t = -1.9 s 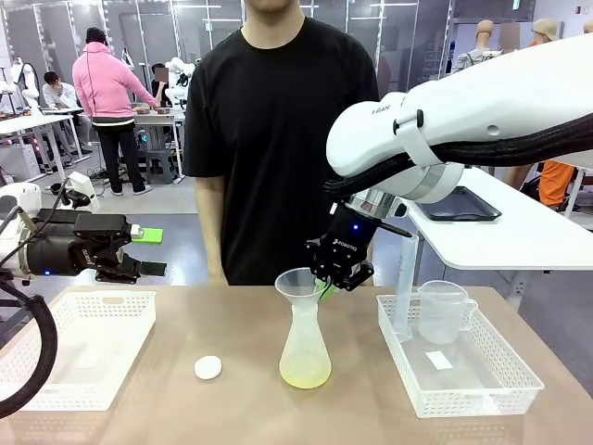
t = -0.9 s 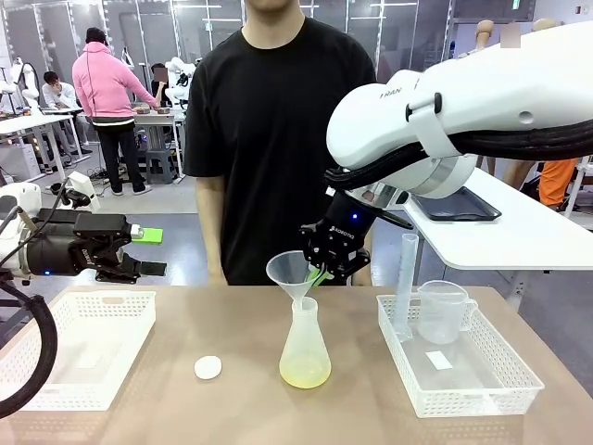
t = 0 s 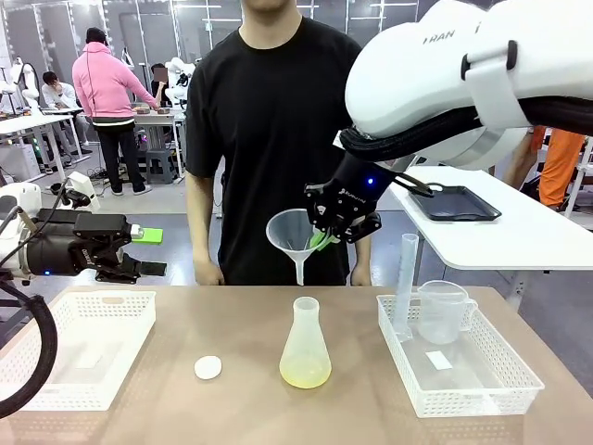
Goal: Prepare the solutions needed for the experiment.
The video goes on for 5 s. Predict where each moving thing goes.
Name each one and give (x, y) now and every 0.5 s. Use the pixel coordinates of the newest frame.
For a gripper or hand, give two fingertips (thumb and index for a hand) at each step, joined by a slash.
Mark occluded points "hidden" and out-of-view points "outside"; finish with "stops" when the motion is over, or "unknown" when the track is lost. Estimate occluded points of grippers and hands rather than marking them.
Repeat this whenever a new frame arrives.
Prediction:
translucent plastic funnel: (296, 241) (330, 228) (360, 223) (391, 218) (434, 248) (449, 278) (445, 308) (441, 337) (448, 358) (455, 360) (456, 360)
conical flask with yellow liquid: (306, 347) (306, 347) (299, 330) (292, 313) (293, 295) (291, 285) (287, 280) (283, 275) (282, 269) stops
white screw cap: (208, 367) (208, 367) (208, 367) (208, 367) (208, 367) (221, 336) (245, 284) (268, 232) (275, 225) stops
hand on the left: (223, 286)/(215, 299) (255, 265)/(248, 279) (269, 266)/(269, 286) (283, 266)/(290, 292) (281, 250)/(293, 273) (277, 238)/(289, 257) (272, 228)/(281, 244) (266, 218)/(273, 231) (269, 219)/(271, 231) (269, 204)/(269, 230) (289, 208)/(279, 235)
hand on the right: (353, 288)/(359, 299) (354, 287)/(360, 298) (354, 284)/(360, 293) (354, 281)/(359, 289) (327, 262)/(341, 275) (310, 251)/(323, 267) (299, 246)/(306, 264) (288, 241)/(288, 260) (286, 234)/(283, 253) (290, 231)/(286, 250) (285, 232)/(281, 249)
robot's right gripper: (317, 246)/(315, 245) (351, 233)/(349, 232) (413, 224)/(410, 223) (411, 226)/(409, 225) (451, 252)/(449, 250) (472, 294)/(470, 293) (465, 324)/(463, 322) (460, 341)/(457, 339) (459, 341)/(446, 333) (468, 339)/(435, 318) (469, 338)/(434, 316)

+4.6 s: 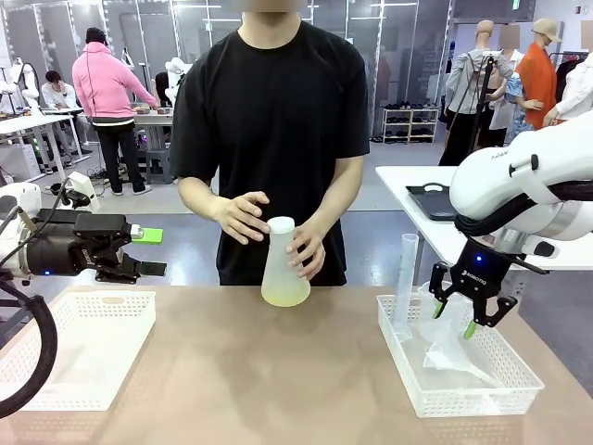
conical flask with yellow liquid: (284, 267) (279, 266) (282, 266) (281, 273) (273, 303) (266, 333) (263, 345) stops
white screw cap: (281, 224) (274, 225) (275, 226) (273, 234) (268, 263) (263, 292) (260, 303) stops
hand on the left: (269, 200)/(269, 229) (295, 210)/(282, 236) (274, 214)/(265, 229) (267, 226)/(275, 246) (260, 248)/(263, 263) (252, 269)/(251, 280) (257, 272)/(255, 278) (284, 265)/(282, 271) (329, 275)/(332, 284) (389, 320)/(399, 339) (449, 366)/(466, 393)
hand on the right: (291, 231)/(287, 250) (284, 232)/(280, 248) (285, 232)/(282, 250) (284, 237)/(292, 255) (305, 250)/(310, 263) (325, 263)/(329, 272) (331, 266)/(334, 274) (339, 261)/(342, 269) (360, 257)/(360, 263) (374, 269)/(376, 278) (387, 282)/(392, 293)
robot's left gripper: (163, 240)/(167, 268) (163, 240)/(167, 268) (163, 240)/(167, 268) (163, 240)/(167, 268) (164, 240)/(167, 268) (164, 240)/(167, 268) (164, 240)/(167, 268) (164, 240)/(167, 268) (164, 240)/(167, 268) (164, 240)/(167, 268) (183, 234)/(182, 243)
robot's right gripper: (469, 338)/(434, 316) (469, 338)/(434, 316) (469, 339)/(434, 316) (468, 337)/(434, 315) (451, 305)/(415, 277) (419, 284)/(389, 247) (387, 271)/(369, 226) (377, 274)/(367, 230) stops

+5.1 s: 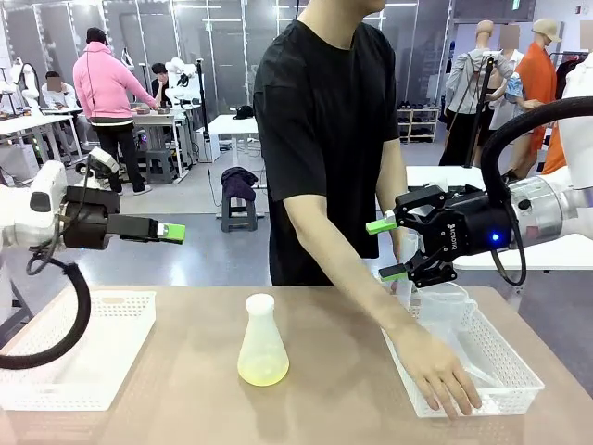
translucent plastic funnel: (456, 360) (450, 312) hidden hidden hidden hidden hidden hidden hidden hidden hidden
white perforated basket: (458, 355) (451, 308) (442, 244) (441, 216) (445, 208) stops
translucent graduated cylinder: (405, 288) (408, 253) (409, 208) (414, 189) (424, 185) (430, 183) stops
clear measuring cup with handle: (444, 311) (444, 273) (441, 222) (443, 202) (449, 198) stops
hand on the left: (461, 375)/(479, 404) (444, 324)/(454, 340) (426, 250)/(436, 262) (426, 214)/(435, 226) (434, 201)/(441, 212) (440, 194)/(446, 205) (438, 204)/(442, 215) (436, 210)/(439, 222) (433, 213)/(435, 225) (427, 223)/(425, 236) (422, 237)/(417, 251)
hand on the right: (390, 285)/(396, 296) (399, 245)/(407, 253) (400, 202)/(412, 207) (403, 187)/(417, 189) (415, 181)/(427, 183) (421, 177)/(433, 179) (413, 183)/(424, 187) outside outside (407, 187)/(415, 187) outside
robot's left gripper: (186, 235)/(185, 238) (196, 232)/(193, 221) (193, 231)/(191, 220) (206, 232)/(205, 200) (208, 234)/(207, 203) (237, 275)/(244, 242) (246, 288)/(259, 256) (246, 286)/(258, 256) (247, 299)/(257, 271) (245, 299)/(254, 275) (245, 316)/(256, 292)

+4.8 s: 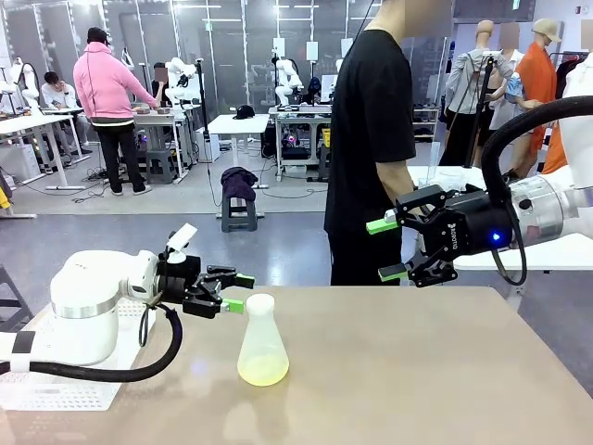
conical flask with yellow liquid: (263, 345) (263, 345) (263, 345) (263, 345) (263, 345) (260, 350) (247, 346) (241, 337) (220, 316) (168, 266) (105, 237)
white screw cap: (260, 303) (260, 303) (260, 303) (260, 303) (260, 304) (261, 306) (253, 301) (245, 292) (217, 270) (154, 219) (83, 193)
white perforated basket: (78, 350) (78, 350) (82, 348) (95, 346) stops
robot's left gripper: (245, 308)/(254, 284) (247, 323)/(260, 299) (248, 332)/(266, 308) (260, 336)/(278, 312) (265, 329)/(279, 313) (271, 326)/(279, 316) (276, 322)/(278, 319) (267, 314)/(272, 309) (242, 296)/(248, 289) (183, 227)/(189, 220) (112, 198)/(115, 193)

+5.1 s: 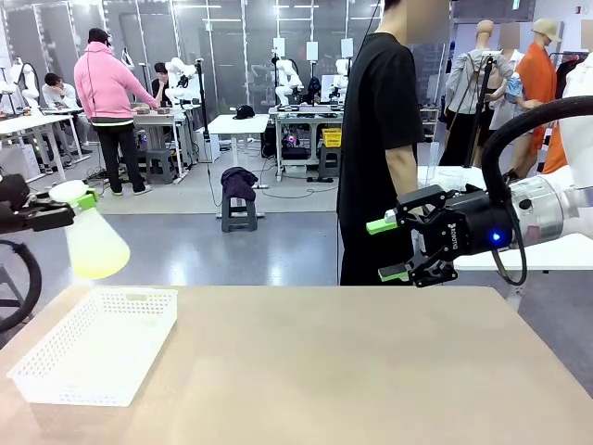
conical flask with yellow liquid: (92, 235) (89, 265) (84, 286) (88, 307) (88, 319) (87, 329) stops
white screw cap: (69, 192) (67, 224) (65, 248) (73, 268) (75, 281) (74, 292) stops
robot's left gripper: (103, 201)/(106, 196) (100, 234)/(102, 229) (97, 256)/(99, 250) (104, 276)/(106, 271) (104, 293)/(106, 287) (101, 305)/(105, 295) (90, 314)/(99, 290) (82, 318)/(94, 289) (81, 317)/(93, 289) (81, 317)/(93, 289) (74, 316)/(85, 287)

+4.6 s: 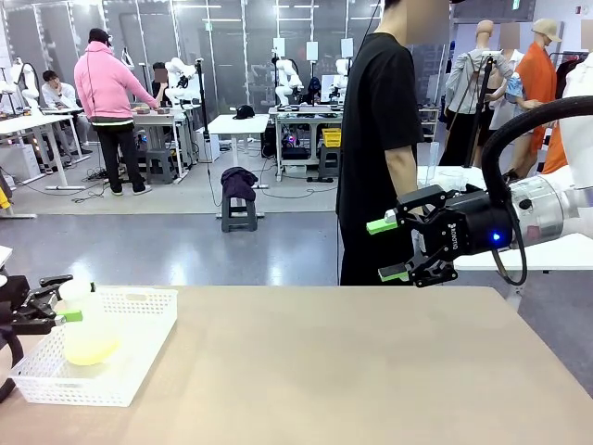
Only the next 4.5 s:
robot's left gripper: (81, 317)/(93, 289) (69, 314)/(79, 285) (34, 292)/(42, 263) (5, 281)/(20, 250) outside/(34, 274) outside/(45, 285) outside/(37, 284) outside/(25, 271) outside/(29, 272) outside/(27, 272)

